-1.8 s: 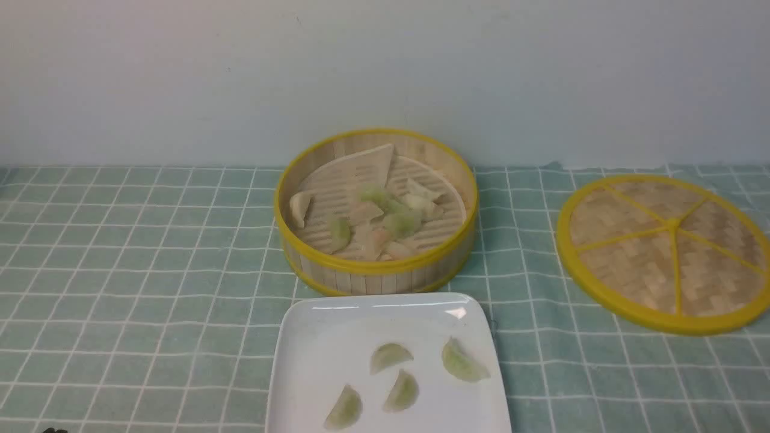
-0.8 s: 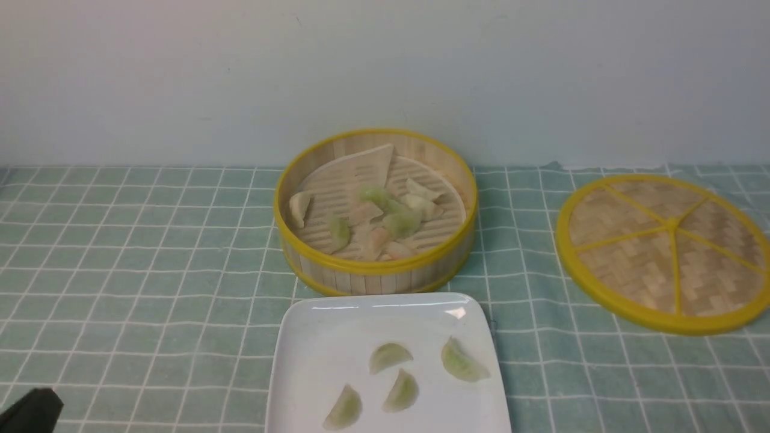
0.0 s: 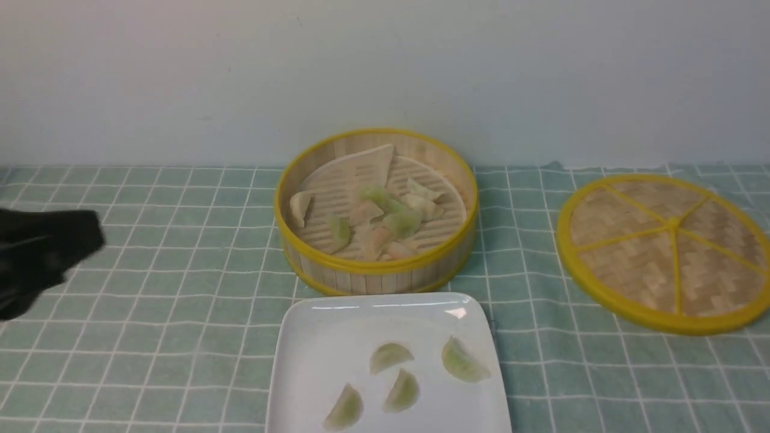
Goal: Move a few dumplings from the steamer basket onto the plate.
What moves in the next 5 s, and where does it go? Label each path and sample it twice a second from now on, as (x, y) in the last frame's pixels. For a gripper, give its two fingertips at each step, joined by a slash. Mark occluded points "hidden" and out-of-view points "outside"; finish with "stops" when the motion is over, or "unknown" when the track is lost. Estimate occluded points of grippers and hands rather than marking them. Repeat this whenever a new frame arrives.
green dumpling: (340, 233) (340, 233) (337, 234) (333, 236) (322, 278) (309, 331) (351, 360) (357, 360) stops
robot's left gripper: (90, 231)/(90, 231) (278, 255)/(278, 255) (322, 205)/(330, 208) (322, 225)/(354, 232) (314, 201)/(330, 205) (310, 321)/(327, 328) (348, 340)/(382, 362) (291, 243)/(291, 243) (155, 408)/(155, 408) outside outside
robot's right gripper: outside outside outside outside outside outside outside (678, 250)/(678, 250) (466, 206)/(471, 201) (388, 213)/(411, 189) (392, 221)/(412, 201)

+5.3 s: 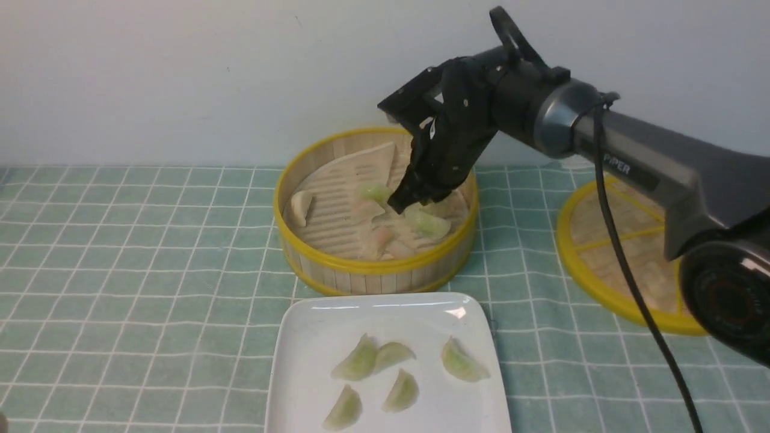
green dumpling: (426, 221) (425, 224) (417, 216) (413, 247) (422, 329) (429, 366) stops
robot's left gripper: outside outside outside outside outside outside (55, 401)/(55, 401) (66, 359)/(66, 359) (64, 361)/(64, 361) (63, 360)/(63, 360) (41, 401)/(41, 401)
robot's right gripper: (422, 197)/(422, 197) (418, 209)/(423, 205) (422, 240)/(442, 220) (401, 168)/(420, 158) (424, 372)/(442, 359) (408, 317)/(447, 295) (646, 196)/(646, 196) outside outside stops

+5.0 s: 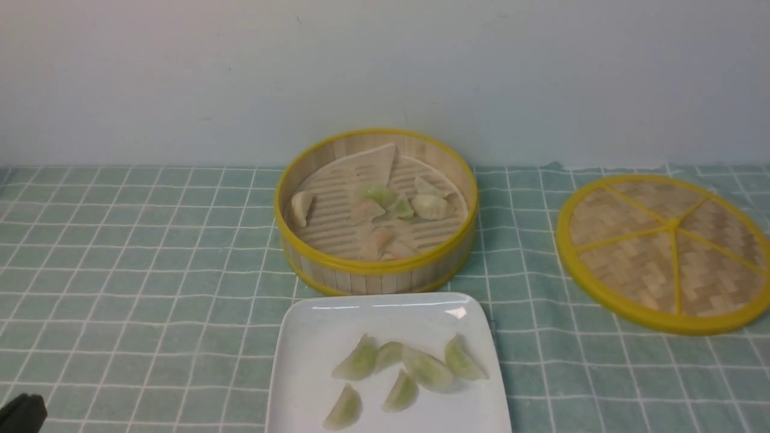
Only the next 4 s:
robot's left gripper: (41, 401)/(41, 401) outside stops

